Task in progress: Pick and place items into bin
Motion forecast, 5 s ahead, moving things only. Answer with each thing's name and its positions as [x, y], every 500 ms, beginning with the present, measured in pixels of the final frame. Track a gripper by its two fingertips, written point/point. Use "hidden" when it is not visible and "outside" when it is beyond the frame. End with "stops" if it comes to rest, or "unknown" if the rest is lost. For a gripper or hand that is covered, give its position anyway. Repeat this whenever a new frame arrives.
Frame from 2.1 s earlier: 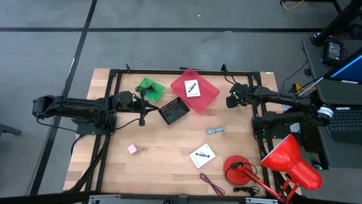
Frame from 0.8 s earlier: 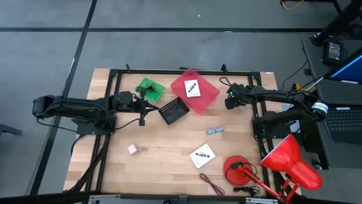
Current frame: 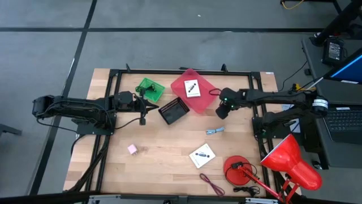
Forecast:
green charger plug: hidden hidden [205, 111] [200, 109] [197, 109] [189, 108] [178, 108] [176, 106] [175, 106] [173, 108] [169, 112]
robot's left gripper: [159, 107]/[159, 107] [159, 107]/[159, 107] [159, 108]/[159, 108] [159, 108]/[159, 108] [159, 107]/[159, 108] [159, 109]/[159, 109] [158, 114]/[158, 114] [157, 124]/[157, 124] stops
robot's right gripper: [221, 108]/[224, 106] [211, 114]/[213, 110] [206, 113]/[207, 109] [202, 113]/[202, 108] [201, 112]/[201, 107] [187, 110]/[188, 106] [177, 111]/[178, 107] [176, 106]/[177, 103] stops

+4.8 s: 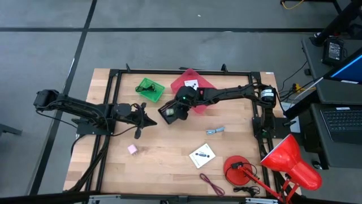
light blue bundled cable: [215, 131] [215, 131] [215, 131] [215, 131] [215, 131] [215, 131] [215, 131] [214, 130] [212, 126] [206, 121] [203, 116]
robot's left gripper: [157, 124]/[157, 124] [157, 124]/[157, 125] [156, 125]/[156, 125] [157, 124]/[157, 124] [158, 119]/[158, 119] [159, 113]/[159, 113] stops
robot's right gripper: [176, 107]/[179, 102] [179, 108]/[181, 104] [197, 112]/[198, 107] [210, 117]/[212, 112] [220, 129]/[221, 125] [220, 130]/[221, 126] [221, 132]/[222, 128] [221, 133]/[221, 130] [217, 130]/[217, 130] [210, 124]/[210, 124] [200, 118]/[200, 118]

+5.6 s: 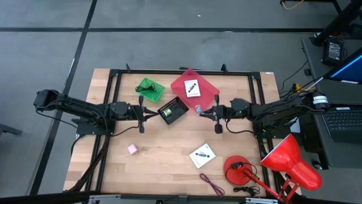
light blue bundled cable: [200, 111] [198, 111] [195, 111] [185, 112] [175, 113] [167, 114] [165, 116] [163, 115] [160, 113] [156, 110] [151, 105]
robot's left gripper: [159, 114]/[159, 114] [159, 112]/[159, 112] [159, 111]/[159, 112] [160, 110]/[160, 115] [165, 109]/[165, 116] [168, 114]/[168, 120] [172, 117]/[171, 122] [171, 118]/[171, 121] [168, 116]/[169, 118] [160, 110]/[160, 113] [156, 105]/[157, 107]
robot's right gripper: [200, 114]/[200, 114] [199, 115]/[199, 115] [196, 115]/[196, 115] [189, 116]/[189, 116] [177, 117]/[177, 117] [170, 118]/[170, 118] [169, 120]/[169, 120] [169, 120]/[169, 120] [170, 122]/[169, 118] [178, 121]/[178, 116] [185, 113]/[185, 112]

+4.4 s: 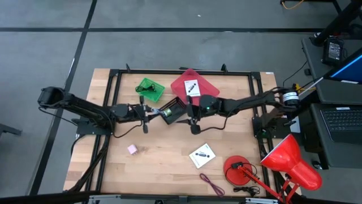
light blue bundled cable: [158, 111] [151, 106] [150, 98] [150, 91] hidden hidden hidden hidden hidden [153, 94] [153, 94]
robot's left gripper: [161, 111]/[162, 113] [156, 106]/[157, 108] [155, 98]/[155, 100] [151, 88]/[152, 90] [152, 88]/[153, 89] [151, 89]/[151, 91] [150, 88]/[151, 91] [152, 88]/[153, 91] [155, 92]/[156, 94] [151, 111]/[151, 112] [141, 127]/[141, 127]
robot's right gripper: [177, 121]/[176, 116] [184, 113]/[184, 112] stops

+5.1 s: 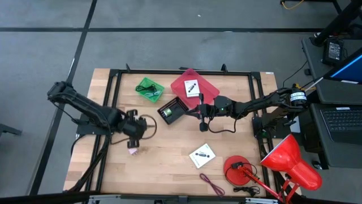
robot's left gripper: [141, 131]/[141, 131] [138, 146]/[138, 147] [139, 144]/[138, 150] [133, 146]/[131, 154] [133, 146]/[129, 152] [135, 144]/[132, 150] [137, 141]/[134, 147] [138, 142]/[135, 148] stops
robot's right gripper: [185, 113]/[185, 113] [186, 114]/[186, 114] [187, 116]/[187, 116] [186, 121]/[186, 121] [187, 136]/[187, 136] [188, 142]/[188, 142] stops

